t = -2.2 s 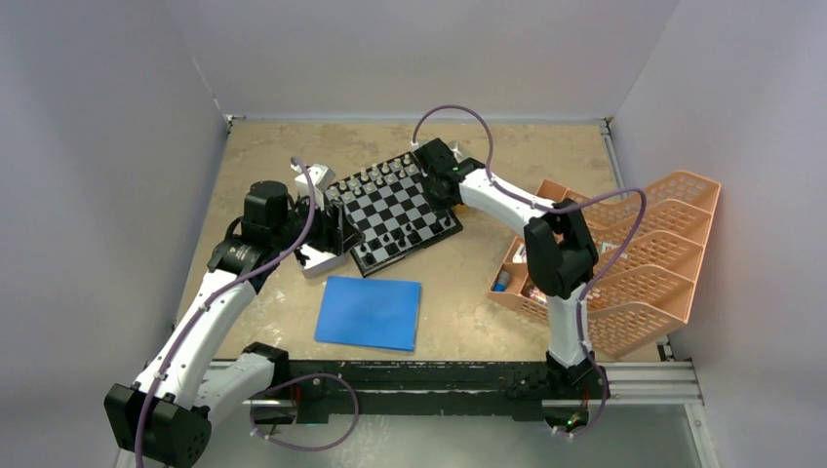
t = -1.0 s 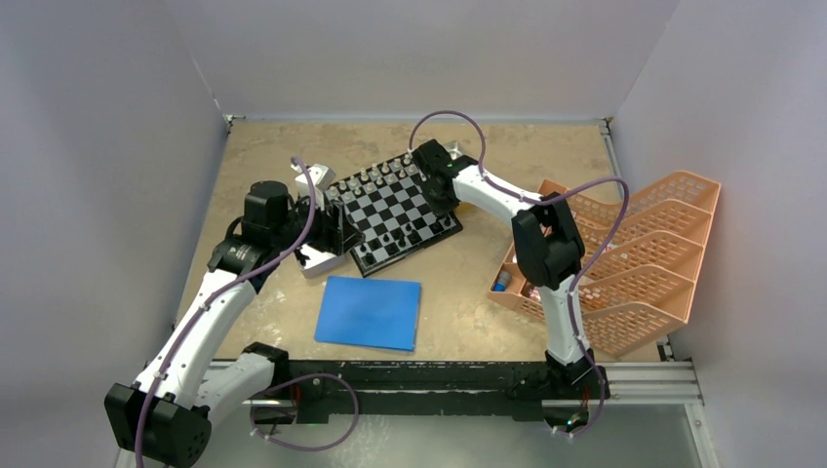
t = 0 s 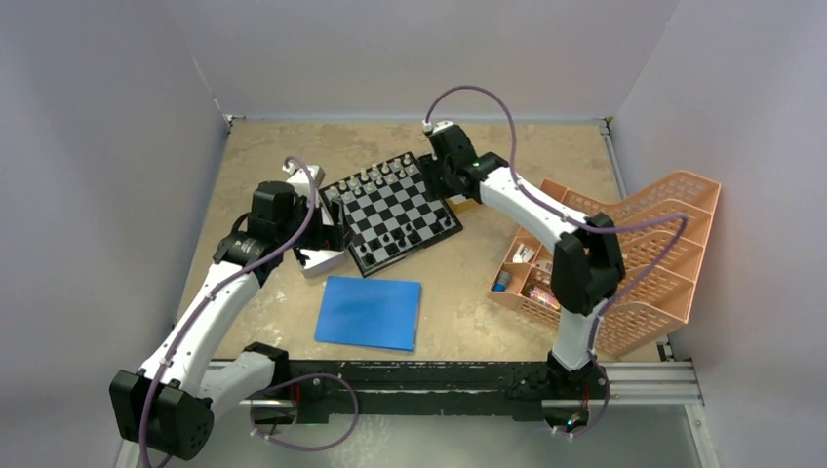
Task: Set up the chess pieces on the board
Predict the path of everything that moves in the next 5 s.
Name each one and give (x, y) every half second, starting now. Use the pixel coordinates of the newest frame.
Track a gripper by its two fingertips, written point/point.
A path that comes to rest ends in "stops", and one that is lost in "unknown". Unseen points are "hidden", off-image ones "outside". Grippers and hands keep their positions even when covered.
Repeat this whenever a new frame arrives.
robot's left gripper: (319, 230)/(354, 233) (308, 227)/(324, 212) (299, 220)/(302, 212) (289, 224)/(292, 213) (294, 230)/(296, 220) (292, 231)/(296, 219) (293, 234)/(296, 223) (296, 233)/(298, 224) (291, 227)/(294, 214) stops
robot's right gripper: (433, 192)/(454, 185) (425, 184)/(460, 176) (443, 173)/(478, 168) (433, 181)/(467, 172) (429, 185)/(462, 174) (426, 189)/(458, 177) stops

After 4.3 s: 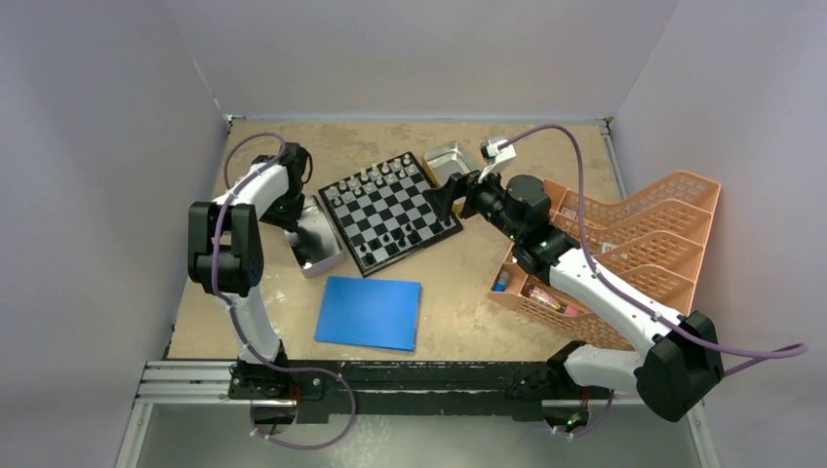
black chess piece: (304, 242) (303, 240) (302, 238) (301, 236) (299, 228) (296, 205) (300, 180) (354, 196) (365, 206) stops
robot's left gripper: (288, 231)/(291, 217) (288, 232)/(292, 219) (289, 231)/(292, 221) (290, 230)/(292, 223) (294, 224)/(295, 219) (293, 213)/(295, 207) (299, 185)/(304, 181) (353, 194)/(358, 197) (364, 203)/(368, 207) (365, 205)/(370, 210) (367, 209)/(371, 214)
robot's right gripper: (425, 190)/(457, 178) (425, 191)/(456, 178) (424, 192)/(455, 178) (424, 192)/(455, 178) (424, 192)/(455, 178) (423, 193)/(454, 180) (419, 191)/(448, 180) (396, 183)/(403, 178) (370, 204)/(376, 201) stops

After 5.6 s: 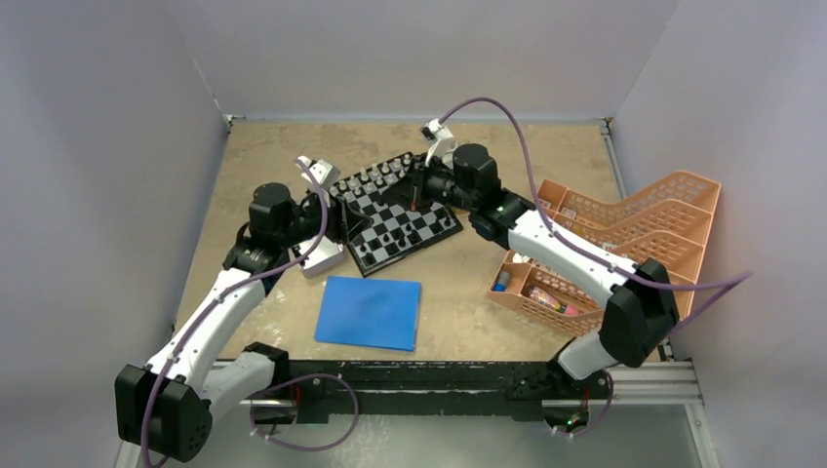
robot's left gripper: (361, 210)/(372, 219) (344, 213)/(367, 226) (329, 214)/(354, 225) (296, 207)/(327, 215) (264, 208)/(301, 210) stops
robot's right gripper: (384, 193)/(385, 192) (421, 196)/(422, 195) (426, 213)/(428, 212) (399, 223)/(400, 223) (380, 244)/(382, 244) (379, 246)/(380, 245) stops

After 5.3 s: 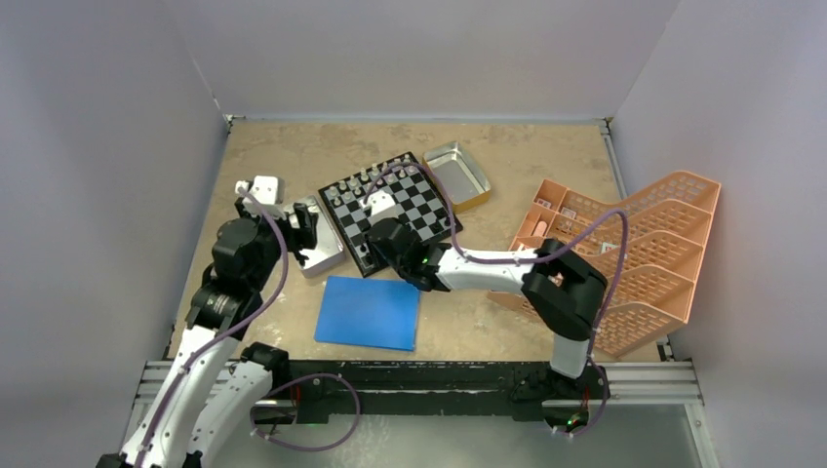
robot's left gripper: (281, 210)/(316, 213) (299, 230)/(339, 227) (294, 246)/(318, 235) (293, 241)/(305, 235) (298, 217)/(316, 216) (302, 231)/(316, 234) (298, 241)/(308, 246) stops
robot's right gripper: (371, 244)/(384, 237) (373, 226)/(409, 208) (388, 224)/(425, 209) (382, 228)/(417, 211) (381, 229)/(417, 212) (387, 223)/(423, 206) (387, 224)/(422, 206) (386, 225)/(421, 206) (388, 226)/(423, 207) (388, 231)/(422, 211) (388, 233)/(422, 213)

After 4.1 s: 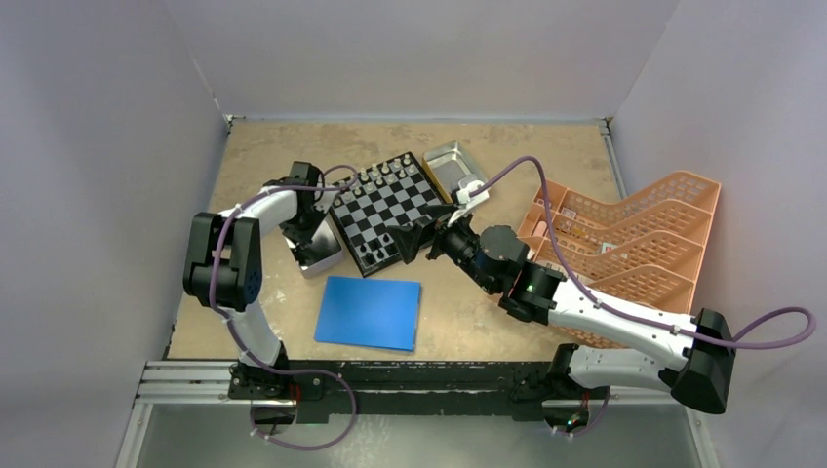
black chess piece: (298, 251) (298, 251) (298, 251) (298, 251) (298, 251) hidden hidden hidden (375, 178) hidden hidden
robot's left gripper: (298, 243)/(304, 246) (302, 243)/(304, 244) (297, 240)/(303, 244) (300, 239)/(306, 246) (299, 244)/(305, 251) (298, 246)/(301, 250) (309, 234)/(311, 236) (327, 189)/(329, 191) (359, 174)/(361, 176) (421, 195)/(423, 197) (427, 206)/(428, 208)
robot's right gripper: (388, 226)/(423, 207) (388, 232)/(422, 212) (387, 234)/(420, 214) (383, 238)/(416, 217) (385, 237)/(417, 216) (385, 237)/(418, 215) (386, 237)/(418, 215) (386, 237)/(418, 216) (393, 233)/(427, 215) (432, 207)/(468, 194) (443, 206)/(479, 193)

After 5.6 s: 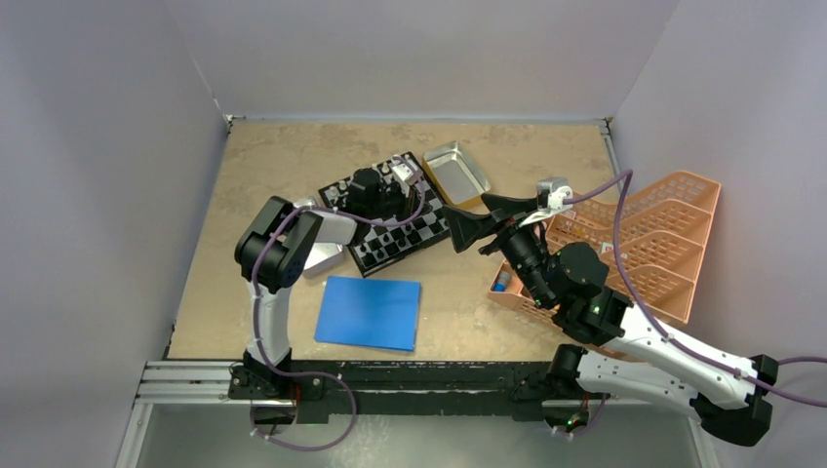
robot's left gripper: (431, 205)/(432, 206) (434, 209)/(436, 211) (434, 212)/(436, 215) (431, 213)/(435, 218) (432, 199)/(436, 205) (419, 175)/(432, 190) (371, 170)/(396, 183) (338, 214)/(368, 221) (329, 237)/(355, 240) (328, 241)/(343, 237) (300, 235)/(311, 229)
robot's right gripper: (444, 205)/(481, 193) (446, 205)/(482, 193) (448, 205)/(484, 192) (447, 205)/(483, 193) (442, 206)/(479, 194) (435, 216)/(471, 202) (425, 226)/(463, 211) (426, 241)/(463, 233) (441, 233)/(478, 232) (449, 224)/(483, 225) (455, 219)/(490, 222)

